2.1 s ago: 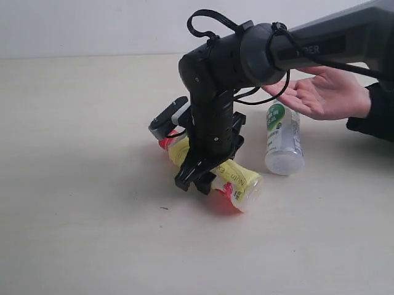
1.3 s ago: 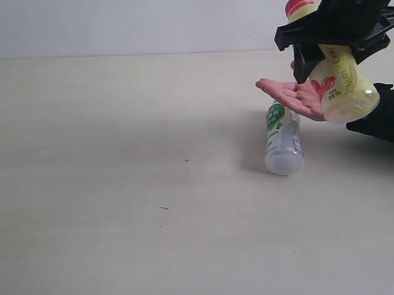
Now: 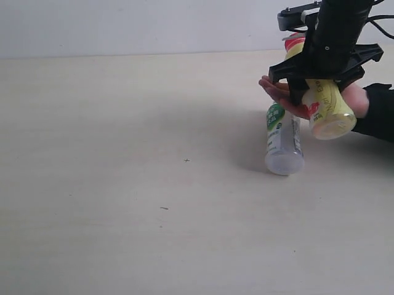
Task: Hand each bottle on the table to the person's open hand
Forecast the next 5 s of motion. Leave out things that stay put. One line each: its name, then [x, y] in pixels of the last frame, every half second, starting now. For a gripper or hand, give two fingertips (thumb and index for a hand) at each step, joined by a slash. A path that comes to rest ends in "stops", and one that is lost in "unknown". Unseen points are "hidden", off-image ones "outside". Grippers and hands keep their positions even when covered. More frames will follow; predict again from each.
black robot gripper: [295, 105]/[340, 93] [295, 102]/[340, 88] [293, 105]/[339, 92] [291, 107]/[337, 95] [289, 109]/[336, 97] [292, 98]/[341, 85] [322, 56]/[363, 45] [366, 7]/[393, 0] outside outside outside
person's hand: [298, 64]/[262, 77] [299, 61]/[267, 72] [299, 62]/[265, 75] [299, 62]/[263, 78] [300, 62]/[263, 77] [307, 58]/[273, 65] [312, 51]/[277, 62] [311, 42]/[280, 61] outside outside outside

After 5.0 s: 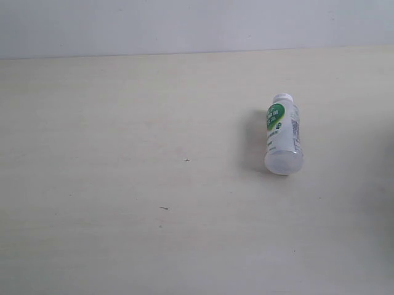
white bottle with green label: [284, 135] [284, 135] [284, 135] [284, 135] [284, 135] [284, 135] [283, 135] [279, 135] [272, 134] [274, 129] [293, 105]
black robot gripper: outside outside outside outside outside outside [279, 114]/[319, 117] [254, 137]/[322, 138] [258, 139]/[309, 142] [262, 134]/[309, 138] [281, 112]/[325, 114]
person's hand: outside outside outside outside outside [297, 52]/[257, 75] [297, 51]/[256, 73] [298, 49]/[256, 70] [299, 48]/[257, 67] [301, 46]/[259, 64] [302, 51]/[260, 68]

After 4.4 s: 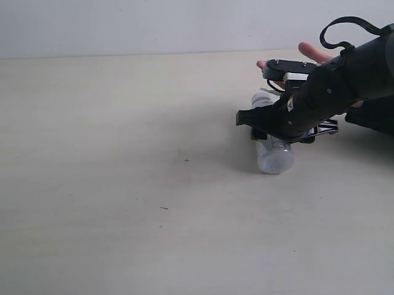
white bottle with green label: [270, 133] [289, 110] [308, 86] [314, 79] [313, 82] [314, 85] [314, 85] [324, 66] [339, 36] hidden hidden
black robot gripper: [259, 139]/[306, 143] [277, 116]/[322, 119] [296, 93]/[338, 94] [302, 88]/[343, 87] [299, 92]/[343, 91] [297, 94]/[347, 90] [298, 93]/[355, 87] [327, 62]/[379, 50] [363, 25]/[393, 14] outside outside
person's hand: [300, 45]/[259, 63] [301, 50]/[260, 67] [302, 55]/[261, 71] [303, 58]/[263, 74] [304, 59]/[266, 76] [305, 59]/[266, 76] [305, 60]/[265, 75] [317, 38]/[277, 49] [332, 6]/[297, 12] outside outside

